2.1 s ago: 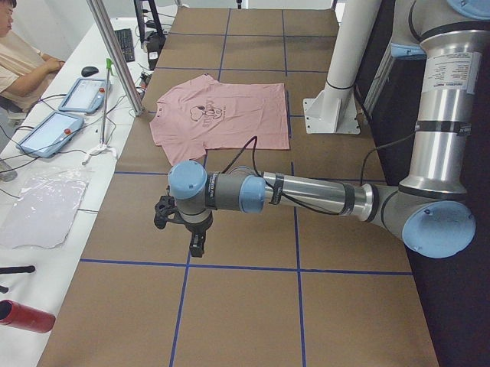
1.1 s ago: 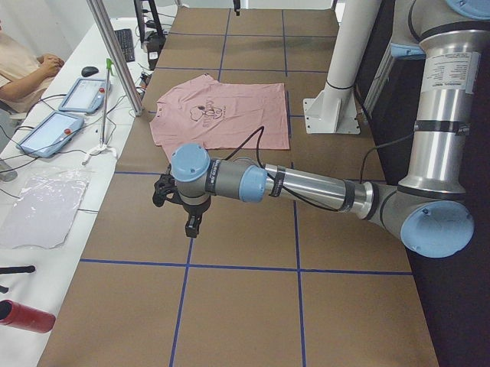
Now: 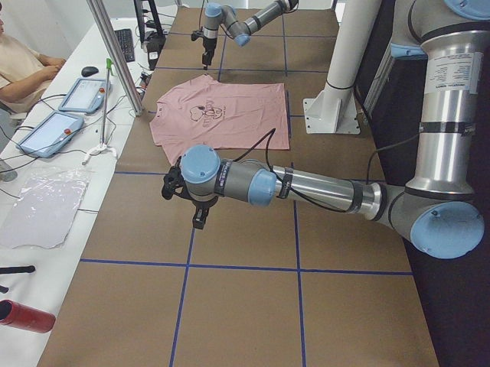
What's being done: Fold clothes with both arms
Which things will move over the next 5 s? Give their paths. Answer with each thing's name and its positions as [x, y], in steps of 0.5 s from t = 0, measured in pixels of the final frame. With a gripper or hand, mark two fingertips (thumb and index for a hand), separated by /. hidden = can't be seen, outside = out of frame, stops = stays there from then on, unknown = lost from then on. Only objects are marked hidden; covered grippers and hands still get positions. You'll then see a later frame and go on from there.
hand on the left: [57, 67]/[61, 70] [55, 62]/[60, 65] [54, 57]/[58, 60] [52, 53]/[57, 56] [51, 53]/[55, 57] [49, 50]/[55, 56] [48, 48]/[54, 55] [48, 49]/[55, 55] [50, 52]/[57, 57] [57, 60]/[63, 62] [59, 64]/[65, 65]
robot's left gripper: [203, 222]/[211, 196] [209, 221]/[217, 194] [210, 220]/[218, 194] [210, 220]/[218, 194] [210, 220]/[218, 194] [210, 220]/[218, 194] [210, 220]/[218, 193] [210, 219]/[218, 193] [212, 219]/[220, 192] stops
robot's right gripper: [206, 71]/[209, 67] [203, 75]/[207, 71] [205, 77]/[208, 73] [206, 77]/[208, 74] [207, 76]/[207, 76] [206, 76]/[206, 76] [204, 76]/[207, 74] [205, 77]/[208, 73] [206, 77]/[207, 76] [204, 77]/[204, 77] [195, 81]/[195, 81]

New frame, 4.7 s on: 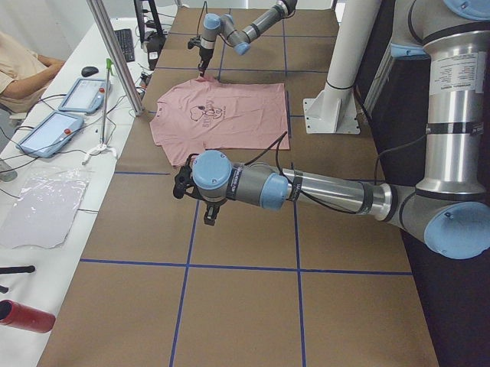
robot's left gripper: [213, 216]/[221, 190] [213, 215]/[221, 189] [213, 214]/[221, 188] [210, 210]/[218, 184] [197, 176]/[202, 154] [184, 164]/[187, 146] [179, 165]/[182, 150] [177, 167]/[179, 154] [172, 169]/[175, 158] [172, 165]/[173, 162] [175, 142]/[175, 141]
robot's right gripper: [201, 77]/[201, 77] [193, 86]/[193, 86] [194, 96]/[194, 95] [193, 101]/[196, 96] [193, 87]/[199, 80] [209, 62]/[214, 58] [216, 56]/[221, 53] stops

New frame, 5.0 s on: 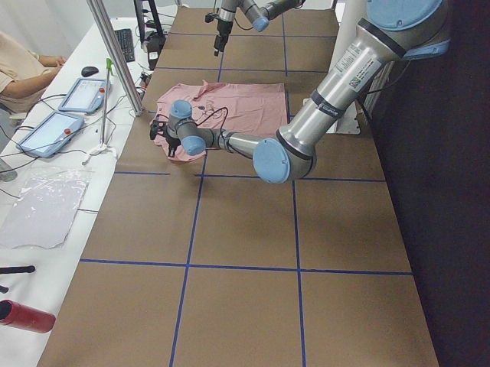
hand on the left: [59, 66]/[64, 64] [41, 51]/[43, 49] [23, 37]/[23, 33] [6, 23]/[2, 18] stops
robot's left gripper: [174, 145]/[174, 145] [182, 125]/[182, 125] [178, 124]/[178, 124] [178, 122]/[178, 118] [198, 114]/[198, 100] [213, 118]/[213, 103] [217, 119]/[216, 104] [219, 120]/[218, 104] [219, 120]/[219, 104] [222, 120]/[221, 105] [258, 128]/[254, 113]
robot's right gripper: [216, 57]/[221, 53] [215, 57]/[220, 53] [215, 57]/[220, 53] [216, 60]/[221, 56] [230, 72]/[237, 68] [263, 84]/[269, 79] [277, 90]/[284, 84] [279, 89]/[285, 84] [280, 88]/[284, 85] [281, 85]/[281, 84] [281, 83]/[281, 83]

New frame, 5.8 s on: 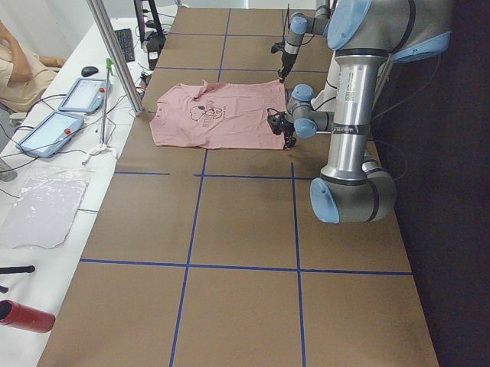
pink T-shirt: [220, 115] [221, 115] [222, 114] [224, 114] [223, 114] [223, 114] [217, 114] [211, 113] [206, 113] stops
hand on the left: outside outside outside [29, 25]/[34, 25] outside outside outside outside [4, 22]/[1, 18] stops
robot's left gripper: [285, 148]/[279, 136] [287, 151]/[281, 140] [285, 148]/[283, 144] [290, 138]/[290, 138] [300, 126]/[300, 126] [256, 120]/[256, 119] [216, 118]/[216, 118] [194, 124]/[194, 123] [184, 133]/[184, 133] [184, 133]/[184, 132] [185, 132]/[184, 125]
robot's right gripper: [281, 83]/[281, 83] [281, 83]/[281, 83] [281, 83]/[282, 83] [285, 81]/[285, 81] [293, 70]/[293, 70] [258, 72]/[258, 71] [224, 66]/[225, 66] [201, 70]/[201, 70] [192, 74]/[192, 74] [192, 78]/[193, 77] [193, 79]/[198, 75]

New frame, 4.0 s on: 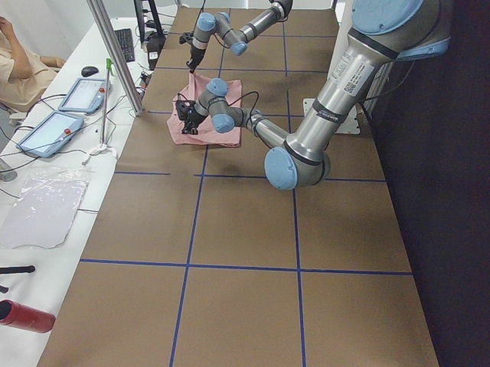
pink T-shirt: [206, 113] [206, 114] [206, 115] [206, 115] [206, 115] [207, 114] [208, 113] [217, 109] [238, 102] [247, 101] [256, 100]
hand on the left: [4, 22]/[1, 18] [4, 23]/[1, 18] [4, 23]/[1, 18] [3, 23]/[0, 19] [2, 24]/[0, 19] [22, 31]/[23, 30] [46, 40]/[50, 42] [61, 46]/[66, 50] stops
robot's left gripper: [184, 133]/[184, 133] [184, 133]/[184, 132] [185, 132]/[184, 125] [186, 130]/[185, 123] [187, 131]/[185, 124] [187, 131]/[186, 124] [187, 132]/[186, 125] [188, 132]/[187, 125] [191, 127]/[190, 120] [207, 116]/[205, 109] [226, 116]/[223, 109]
robot's right gripper: [192, 74]/[192, 74] [192, 78]/[193, 77] [192, 79]/[197, 75] [218, 78]/[224, 75] [234, 82]/[240, 78] [237, 84]/[242, 81] [240, 83]/[240, 83] [257, 76]/[257, 76] [297, 75]/[297, 75] [314, 77]/[314, 77] [310, 80]/[311, 75]

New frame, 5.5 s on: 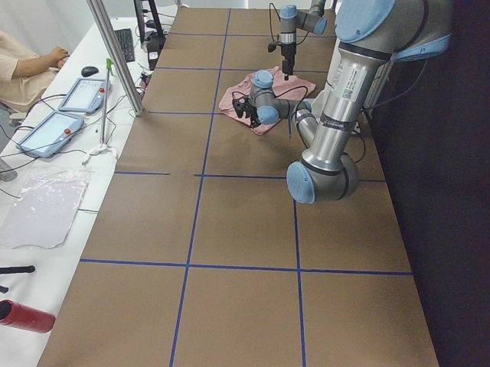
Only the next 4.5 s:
pink T-shirt: [265, 99] [265, 99] [265, 99] [265, 99] [253, 105] [241, 111] [231, 116] stops
robot's left gripper: [249, 125]/[246, 118] [259, 134]/[255, 125] [261, 135]/[257, 127] [260, 134]/[259, 133] [250, 134]/[250, 133] [207, 133]/[207, 133] [178, 134]/[178, 133] [189, 129]/[188, 121] [196, 128]/[194, 120] [196, 129]/[194, 120]
robot's right gripper: [289, 81]/[292, 76] [277, 78]/[282, 74] [272, 77]/[278, 73] [271, 77]/[277, 73] [271, 77]/[276, 73] [270, 77]/[275, 73] [267, 79]/[272, 77] [262, 93]/[269, 90] [264, 100]/[271, 96] [266, 102]/[272, 98]

